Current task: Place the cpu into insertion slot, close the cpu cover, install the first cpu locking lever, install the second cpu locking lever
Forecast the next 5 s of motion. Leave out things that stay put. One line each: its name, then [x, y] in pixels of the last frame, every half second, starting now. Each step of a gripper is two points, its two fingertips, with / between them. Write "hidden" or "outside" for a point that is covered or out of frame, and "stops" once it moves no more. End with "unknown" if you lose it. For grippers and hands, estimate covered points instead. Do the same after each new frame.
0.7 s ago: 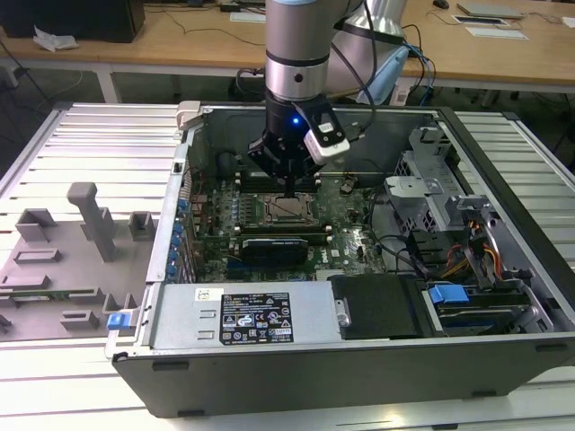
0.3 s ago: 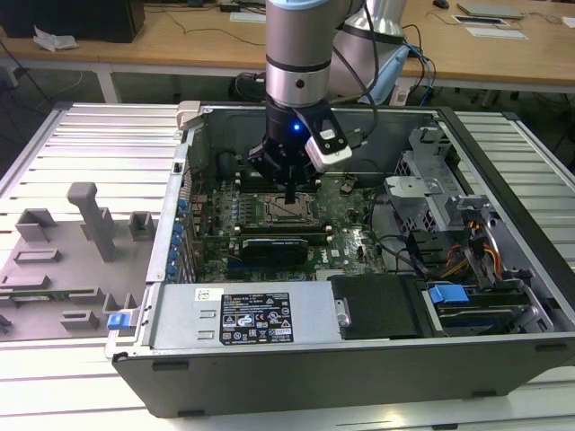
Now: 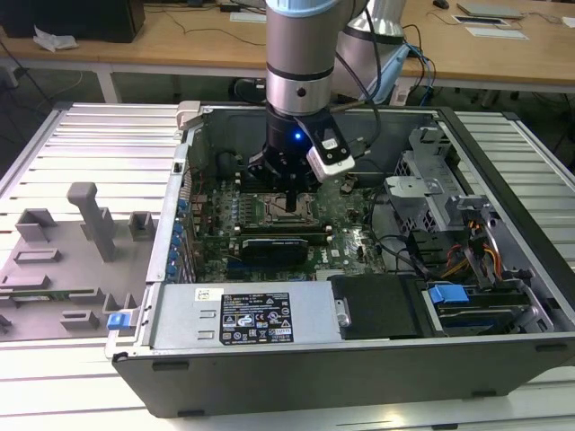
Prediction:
gripper: [291, 208]/[291, 208] [291, 208]/[290, 208] [286, 212]/[285, 212] [284, 213]/[284, 213] [281, 215]/[280, 215] [278, 219]/[278, 219] [276, 216]/[275, 216] [272, 217]/[271, 217] [270, 218]/[270, 218] [268, 220]/[268, 220] [265, 221]/[265, 221]

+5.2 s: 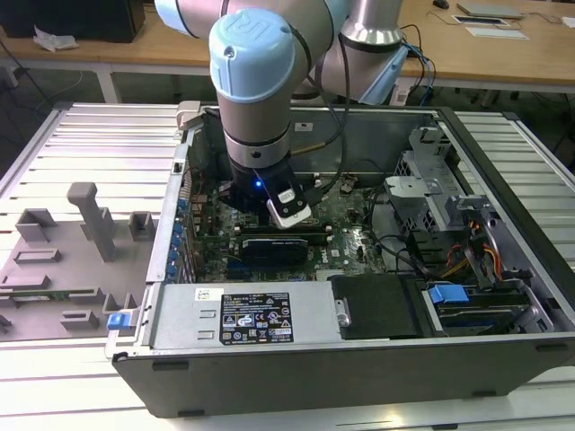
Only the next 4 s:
gripper: [265, 221]/[264, 221] [263, 222]/[262, 222] [262, 221]/[262, 221] [263, 209]/[263, 209] [272, 207]/[272, 207] [284, 208]/[284, 208] [288, 206]/[288, 206] [290, 203]/[289, 203] [290, 199]/[289, 199]

